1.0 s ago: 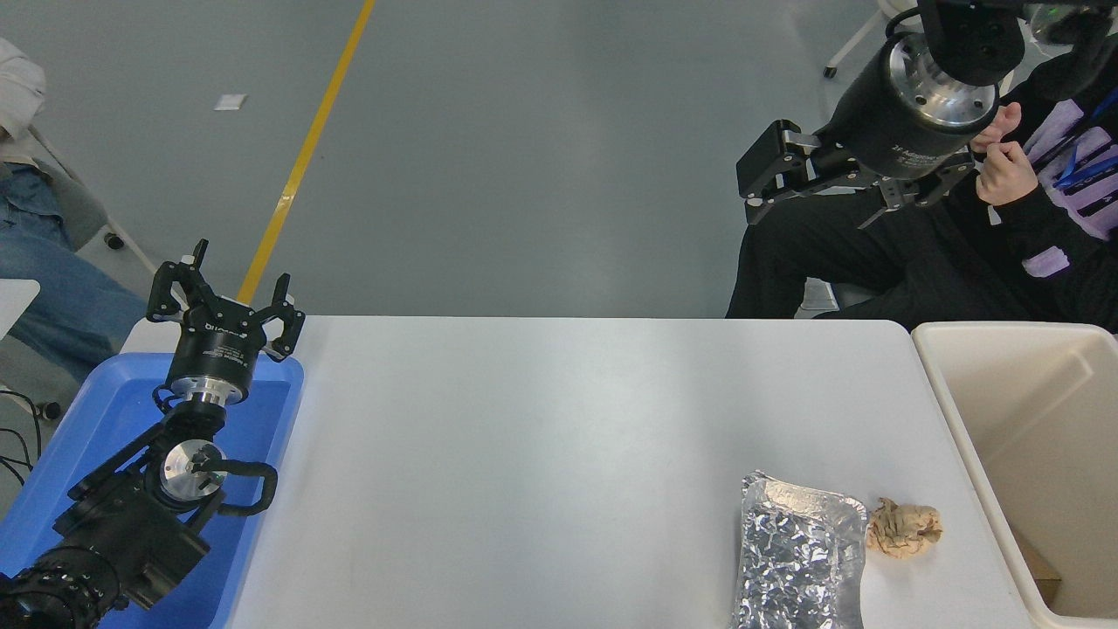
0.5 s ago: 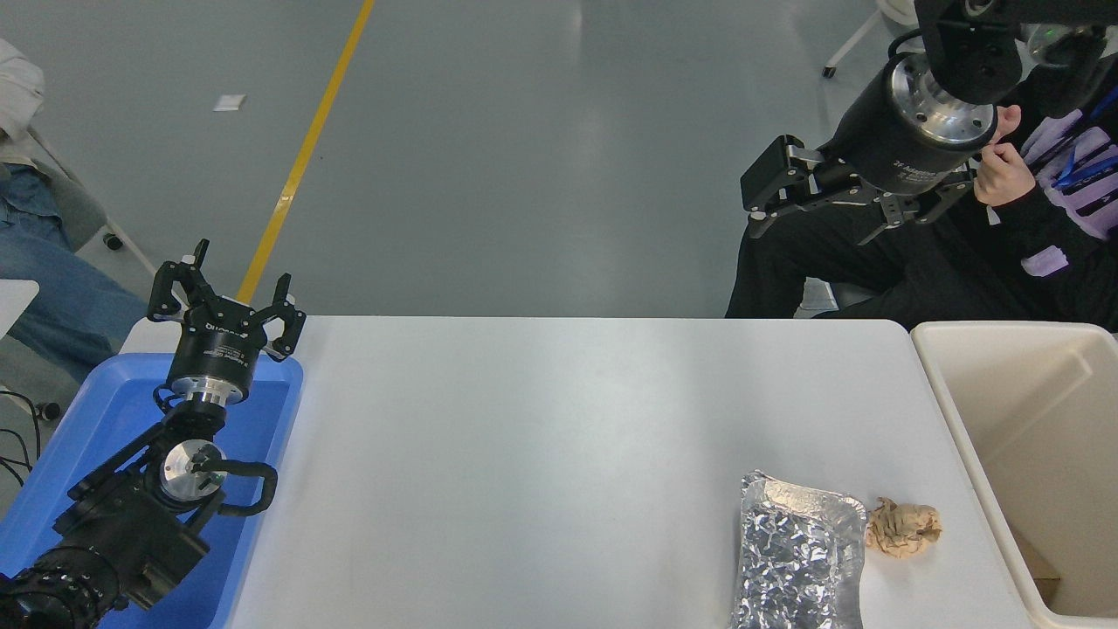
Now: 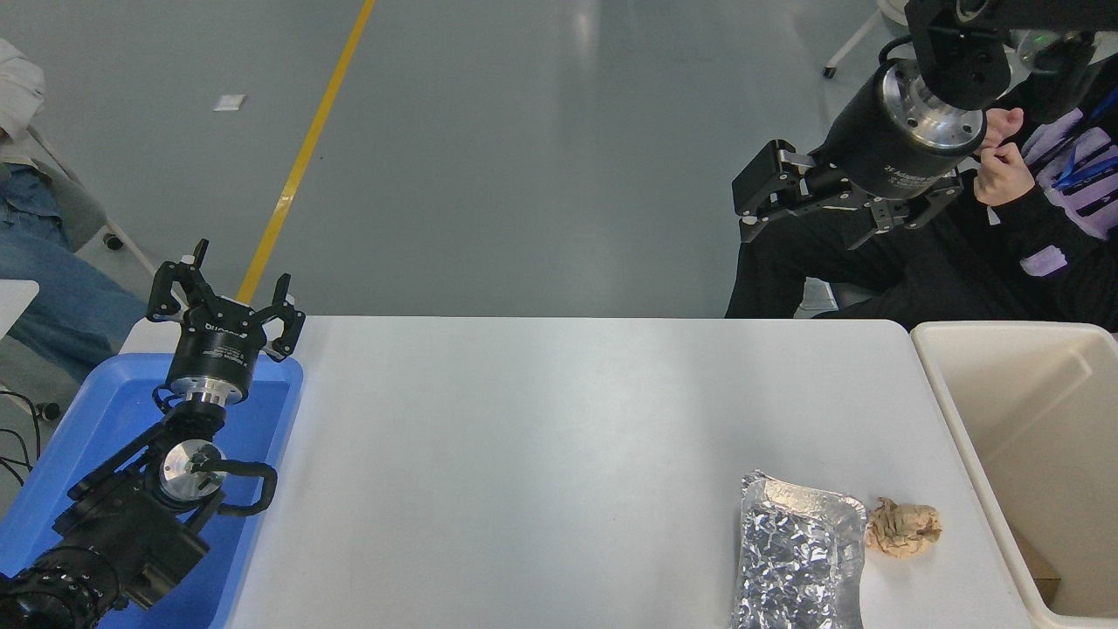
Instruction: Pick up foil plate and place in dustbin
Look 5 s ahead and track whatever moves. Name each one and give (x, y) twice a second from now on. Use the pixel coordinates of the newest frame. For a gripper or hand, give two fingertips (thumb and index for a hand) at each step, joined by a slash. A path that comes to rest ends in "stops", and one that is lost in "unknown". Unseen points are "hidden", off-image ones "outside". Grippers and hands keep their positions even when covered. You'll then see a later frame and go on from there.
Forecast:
aluminium foil tray: (800, 566) (800, 566) (800, 566) (800, 566) (800, 566) (800, 566) (800, 566) (804, 568) (809, 591) (812, 561) (830, 428)
right gripper: (746, 241)/(851, 248) (748, 262)/(851, 271) (775, 291)/(872, 310) (812, 406)/(903, 436) (791, 514)/(870, 552) (811, 544)/(886, 574) (816, 570)/(887, 596) (839, 580)/(868, 591) (847, 594)/(856, 599) (856, 556)/(861, 563) (870, 413)/(876, 420)
left hand: (1018, 114)/(1003, 119) (1022, 115)/(1006, 124) outside (1011, 114)/(998, 122) (1015, 114)/(1001, 122) (1017, 115)/(1003, 122) (1011, 112)/(999, 123) (1002, 115)/(995, 138) (978, 96)/(959, 110) (1004, 108)/(992, 120) (1009, 113)/(996, 123)
right hand: (987, 150)/(997, 150) (989, 150)/(999, 152) (996, 154)/(1006, 155) (987, 150)/(997, 152) (987, 147)/(997, 150) (982, 150)/(994, 152) (983, 149)/(996, 150) (982, 148)/(994, 150) (1006, 138)/(1018, 143) (982, 140)/(993, 143) (984, 149)/(994, 152)

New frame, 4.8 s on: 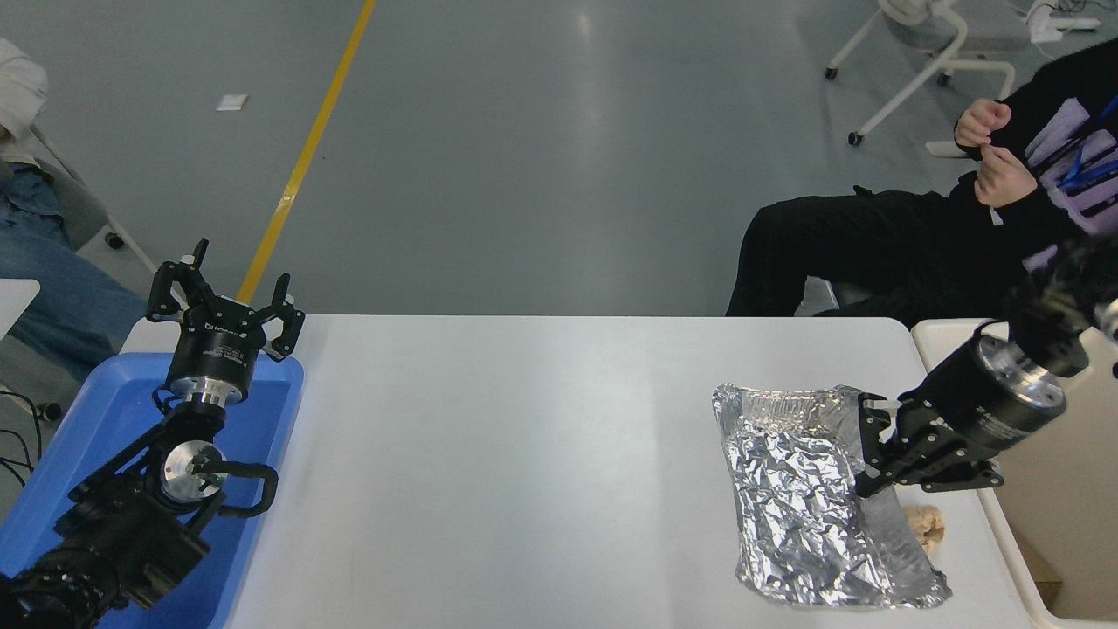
aluminium foil tray: (821, 498) (843, 330) (883, 264) (1040, 259) (1083, 321) (1116, 379) (1114, 414) (1116, 450) (1010, 538) hidden hidden
right gripper: (860, 484)/(865, 491) (885, 313)/(891, 320) (928, 249)/(934, 256) outside outside outside outside outside outside outside (978, 287)/(1085, 325)

